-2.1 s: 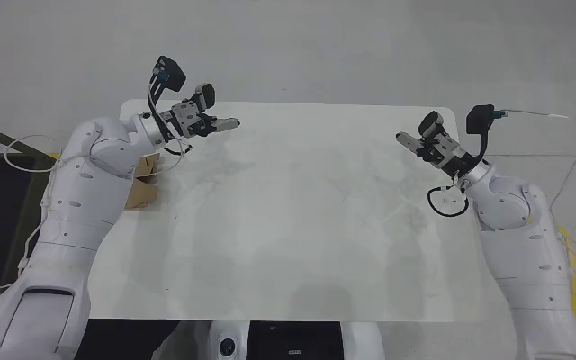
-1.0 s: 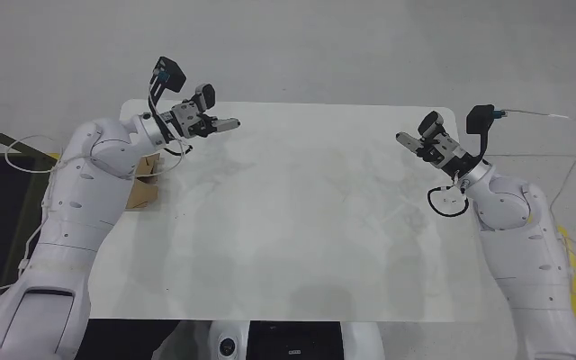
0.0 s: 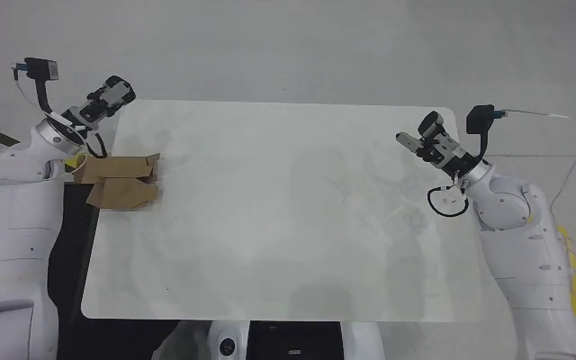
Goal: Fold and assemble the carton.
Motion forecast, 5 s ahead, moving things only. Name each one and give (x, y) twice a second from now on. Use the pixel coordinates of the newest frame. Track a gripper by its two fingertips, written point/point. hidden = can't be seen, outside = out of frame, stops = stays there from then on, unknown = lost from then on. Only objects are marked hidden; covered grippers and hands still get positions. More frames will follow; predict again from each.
brown cardboard carton: (121, 180) (121, 180) (121, 180) (121, 180) (121, 180) (122, 177) (126, 159) (146, 121) (166, 84) (225, 88) (281, 111)
robot's left gripper: (128, 84)/(126, 85) (84, 101)/(88, 101) (46, 131)/(63, 119) (42, 156)/(71, 141) (66, 167)/(98, 157) (81, 165)/(94, 160) (75, 133)/(75, 133) (63, 80)/(63, 80) (118, 52)/(118, 52) (181, 32)/(181, 32) (253, 68)/(253, 68)

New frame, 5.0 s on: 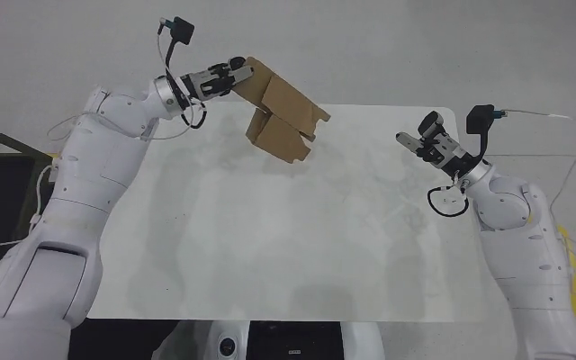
brown cardboard carton: (281, 111) (305, 159) (309, 187) (309, 193) (309, 200) (307, 189) (305, 179) (307, 163) (308, 147) (310, 131) (307, 145)
robot's left gripper: (253, 68)/(253, 68) (289, 115)/(289, 115) (303, 143)/(304, 144) (310, 156)/(310, 157) (309, 156)/(309, 157) (307, 142)/(308, 147) (276, 97)/(277, 113) (273, 119)/(273, 130) (284, 145)/(283, 155) (292, 148)/(292, 153) (293, 150)/(293, 150)
robot's right gripper: (396, 138)/(420, 116) (392, 141)/(416, 119) (361, 175)/(364, 148) (329, 197)/(327, 167) (315, 199)/(312, 183) (310, 192)/(310, 192) (313, 171)/(313, 171) (326, 134)/(326, 134) (325, 123)/(324, 123) (321, 122)/(321, 122) (339, 120)/(325, 120)

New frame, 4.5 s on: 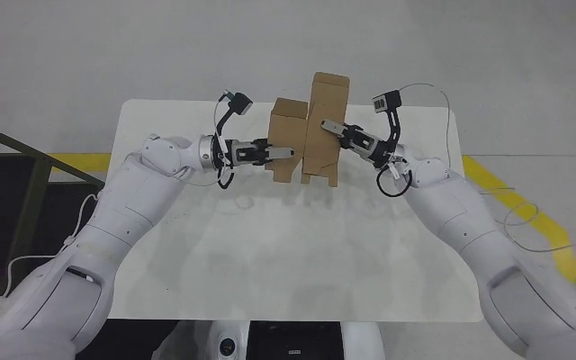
brown cardboard carton: (310, 131) (307, 145) (305, 158) (304, 170) (305, 177) (307, 180) (316, 149) (321, 134) (319, 131) (316, 130) (310, 139)
robot's left gripper: (292, 148)/(292, 153) (293, 150)/(293, 150) (293, 178)/(293, 178) (285, 183)/(285, 183) (285, 190)/(285, 190) (286, 191)/(286, 191) (268, 149)/(262, 154) (272, 130)/(263, 127) (282, 136)/(277, 132) (291, 132)/(291, 131) (283, 133)/(283, 133)
robot's right gripper: (321, 122)/(321, 122) (339, 120)/(325, 120) (337, 151)/(327, 144) (340, 173)/(337, 159) (335, 178)/(331, 161) (326, 175)/(326, 175) (337, 147)/(337, 147) (343, 133)/(343, 133) (342, 128)/(342, 129) (338, 130)/(338, 130) (352, 124)/(342, 127)

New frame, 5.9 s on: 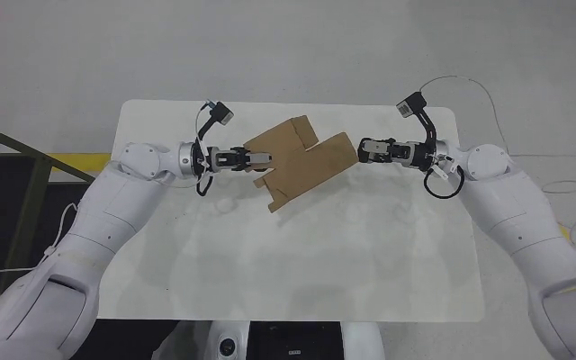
brown cardboard carton: (296, 160) (297, 164) (299, 176) (304, 182) (305, 181) (305, 180) (303, 178) (302, 175) (304, 170) stops
robot's left gripper: (272, 157)/(272, 157) (273, 161)/(273, 161) (273, 171)/(273, 171) (277, 175)/(277, 175) (279, 175)/(279, 175) (279, 171)/(279, 171) (278, 171)/(278, 171) (277, 170)/(277, 169) (266, 162)/(255, 154) (266, 158)/(247, 146) (266, 158)/(249, 146)
robot's right gripper: (365, 146)/(355, 149) (365, 146)/(355, 149) (357, 160)/(349, 163) (346, 169)/(337, 175) (347, 168)/(335, 174) (340, 178)/(332, 181) (327, 184)/(326, 184) (325, 184)/(325, 184) (329, 178)/(329, 178) stops

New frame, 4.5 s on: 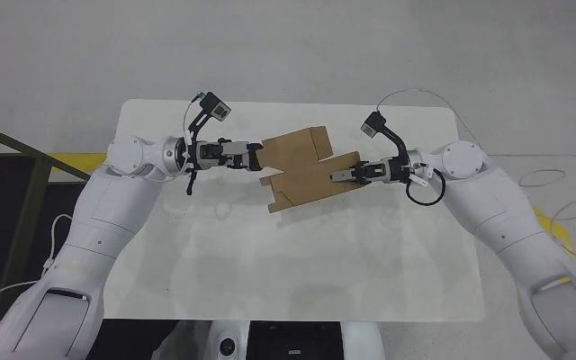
robot's left gripper: (266, 158)/(247, 146) (266, 158)/(249, 146) (271, 160)/(262, 147) (274, 158)/(272, 152) (275, 160)/(276, 157) (277, 162)/(277, 159) (276, 159)/(276, 159) (273, 158)/(273, 158) (275, 165)/(275, 165) (283, 171)/(283, 171) (284, 173)/(284, 173)
robot's right gripper: (330, 178)/(330, 178) (328, 178)/(328, 178) (327, 179)/(327, 179) (327, 180)/(327, 180) (326, 179)/(326, 179) (328, 176)/(328, 176) (331, 175)/(330, 176) (354, 158)/(351, 156) (349, 167)/(339, 157) (333, 173)/(325, 162) (327, 170)/(318, 162)

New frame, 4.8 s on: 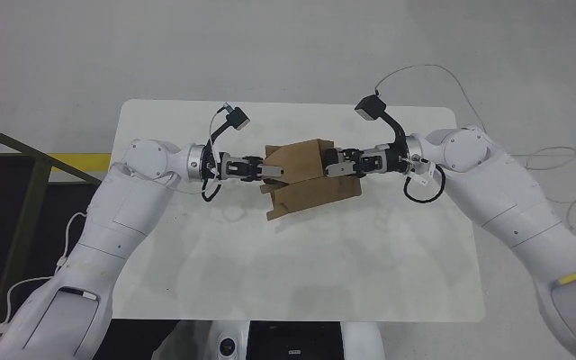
robot's right gripper: (330, 173)/(322, 163) (325, 167)/(315, 161) (323, 165)/(316, 162) (323, 165)/(316, 162) (328, 167)/(322, 164) (330, 170)/(320, 165) (337, 167)/(316, 168) (342, 168)/(329, 168) (347, 165)/(350, 162) (358, 180)/(360, 178) (348, 183)/(346, 182)

